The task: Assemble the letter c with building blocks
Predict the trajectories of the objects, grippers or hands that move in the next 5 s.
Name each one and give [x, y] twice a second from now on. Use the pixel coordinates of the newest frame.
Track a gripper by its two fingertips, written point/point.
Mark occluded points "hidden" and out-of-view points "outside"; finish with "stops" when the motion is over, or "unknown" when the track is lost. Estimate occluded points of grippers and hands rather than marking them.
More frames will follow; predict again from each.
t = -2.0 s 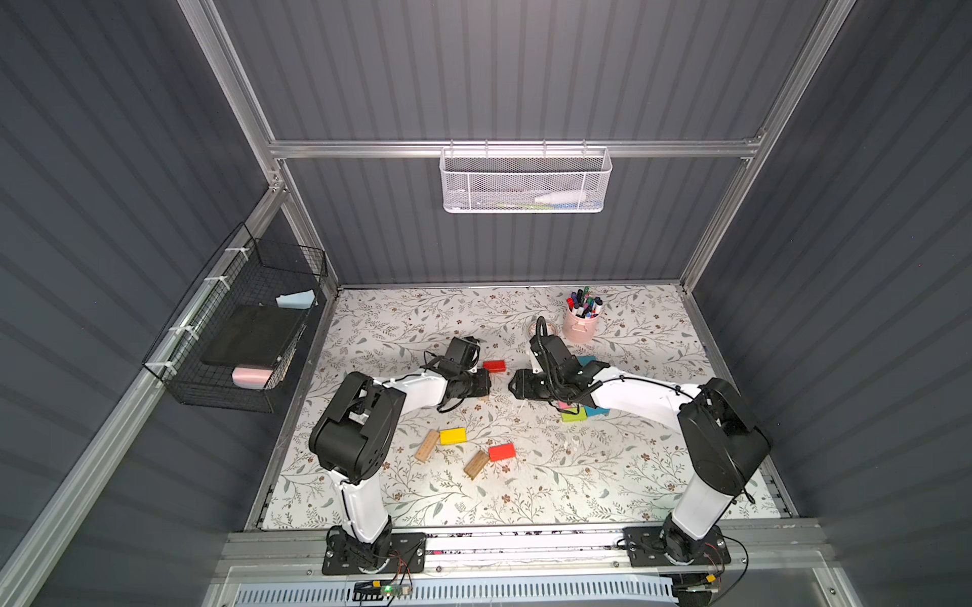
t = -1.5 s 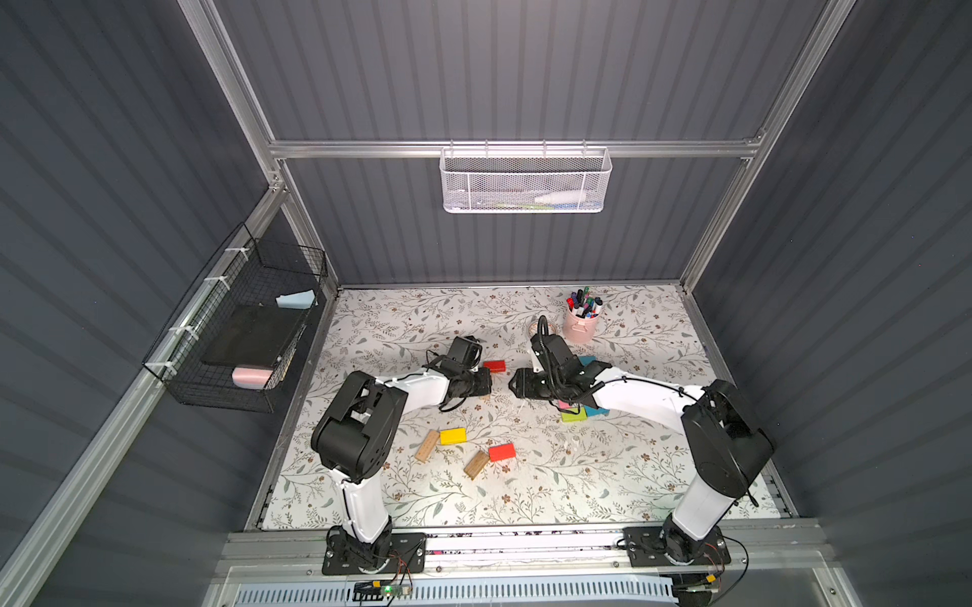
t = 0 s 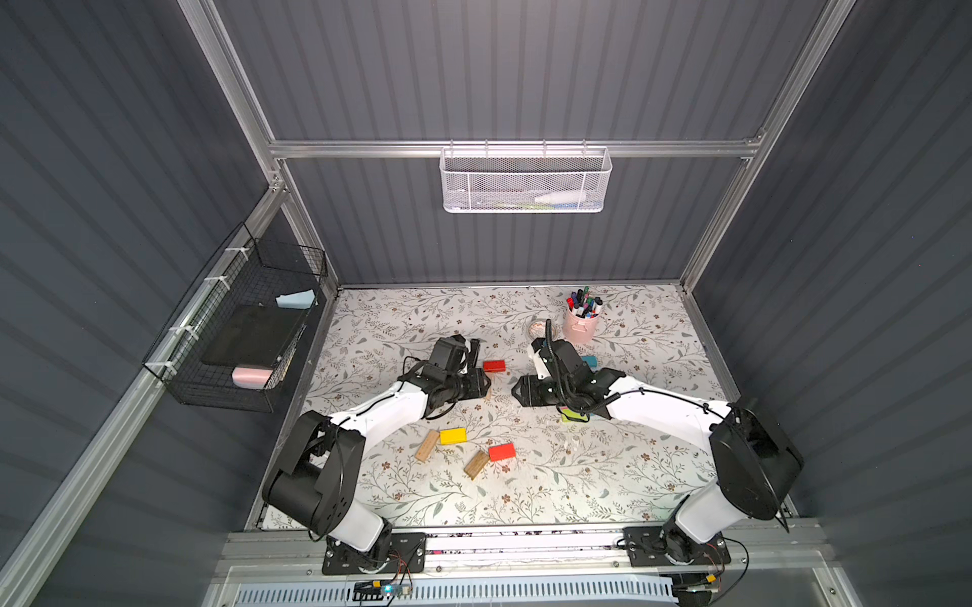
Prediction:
robot's left gripper: [474, 386]/[490, 383] [484, 398]/[487, 398] [487, 402]/[488, 402] [489, 400]/[490, 400] [491, 400]/[493, 400] [485, 392]/[501, 391] [452, 406]/[475, 403] [432, 425]/[461, 417] [426, 430]/[455, 422] [424, 431]/[445, 424] [420, 441]/[437, 434]
robot's right gripper: [512, 392]/[529, 391] [515, 394]/[531, 393] [515, 395]/[532, 394] [516, 394]/[533, 393] [517, 394]/[533, 393] [519, 396]/[538, 395] [521, 406]/[541, 402] [524, 418]/[545, 413] [535, 408]/[557, 402] [545, 405]/[566, 400] [548, 404]/[569, 400]

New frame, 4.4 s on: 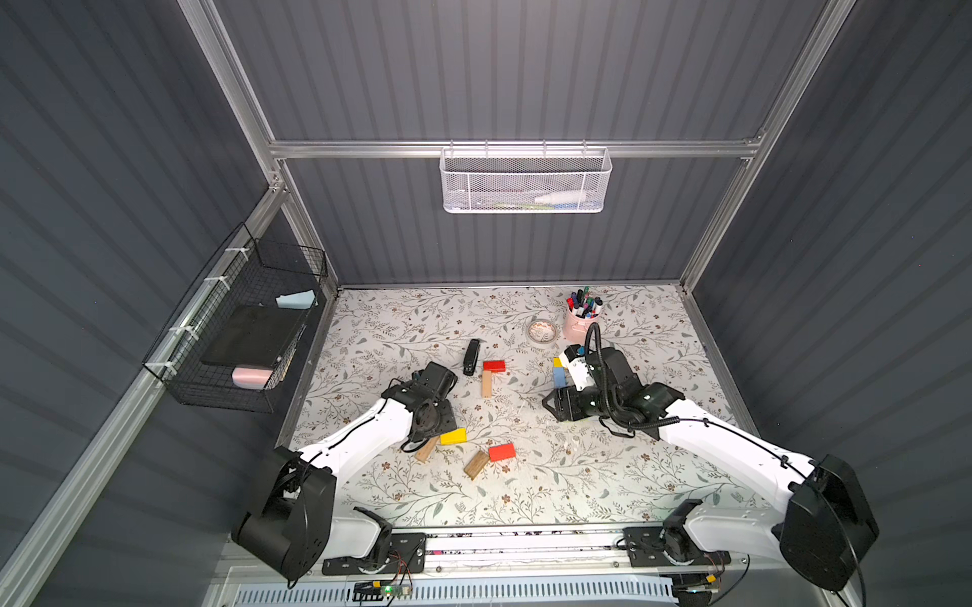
long wooden block: [428, 445] [428, 445] hidden hidden hidden [433, 449] [444, 437] [462, 416] [476, 408] [483, 413] [487, 417]
robot's left gripper: [427, 430]/[449, 423] [420, 438]/[437, 432] [422, 446]/[438, 441] [415, 453]/[439, 446] [415, 453]/[438, 447] [423, 445]/[440, 441] [431, 443]/[440, 440] [447, 410]/[456, 408] [472, 401]/[480, 400] [486, 407]/[494, 408] [483, 411]/[492, 411]

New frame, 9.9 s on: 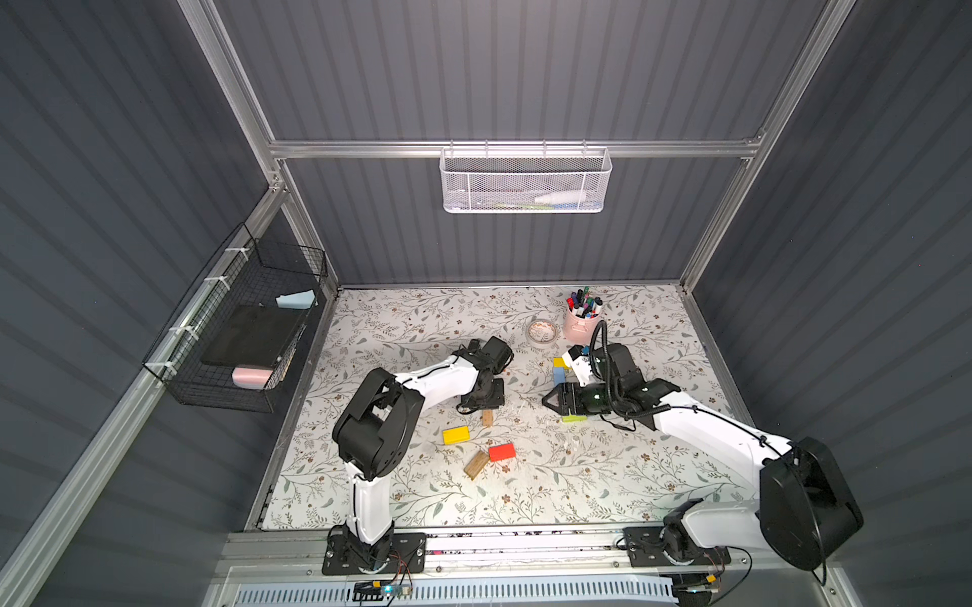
robot's left gripper: [483, 405]/[493, 404] [481, 405]/[494, 404] [478, 396]/[501, 394] [452, 406]/[472, 402] [443, 406]/[463, 400] stops
robot's right gripper: [543, 402]/[560, 402] [543, 402]/[560, 402] [543, 405]/[560, 405] [524, 425]/[548, 423] [499, 443]/[530, 440] [491, 457]/[524, 452] [489, 455]/[522, 451] [486, 454]/[517, 451] [489, 452]/[520, 450] [496, 453]/[526, 451] [499, 452]/[529, 449]

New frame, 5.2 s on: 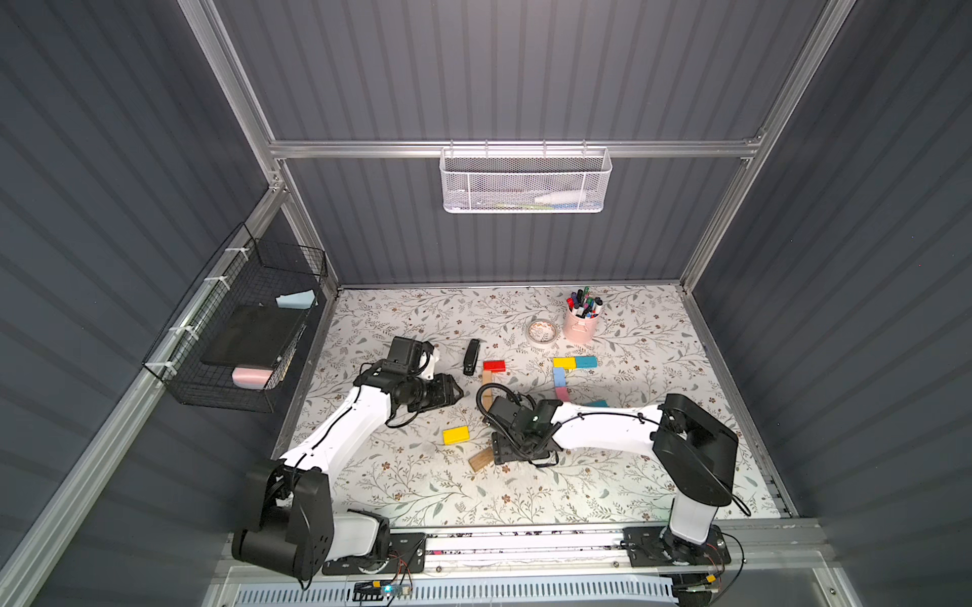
robot's right gripper: [498, 453]/[528, 449] [494, 457]/[526, 447] [494, 461]/[524, 448] [497, 462]/[525, 450] [502, 456]/[526, 448] [494, 455]/[518, 448] [482, 451]/[506, 446] [483, 445]/[510, 443] [481, 442]/[506, 440] [482, 436]/[507, 436] [483, 432]/[508, 432]

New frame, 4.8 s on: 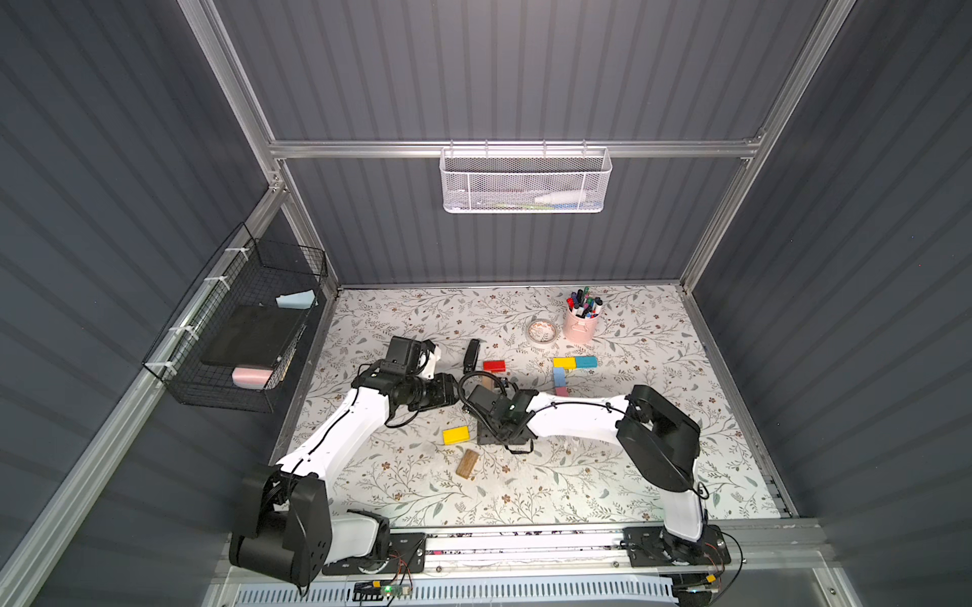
robot's left gripper: [445, 398]/[464, 393] [446, 398]/[464, 394] [446, 398]/[464, 394] [439, 402]/[461, 397] [435, 419]/[463, 415] [439, 437]/[470, 433] [440, 442]/[471, 437] [444, 443]/[470, 438] [446, 435]/[467, 431] [468, 380]/[489, 375] [497, 353]/[518, 351]
robot's right gripper: [483, 432]/[508, 432] [483, 432]/[509, 432] [481, 431]/[510, 431] [480, 431]/[514, 430] [515, 412]/[550, 414] [541, 410]/[574, 414] [544, 410]/[577, 415] [548, 410]/[581, 415] [548, 412]/[580, 415] [555, 401]/[582, 404] [564, 394]/[588, 400]

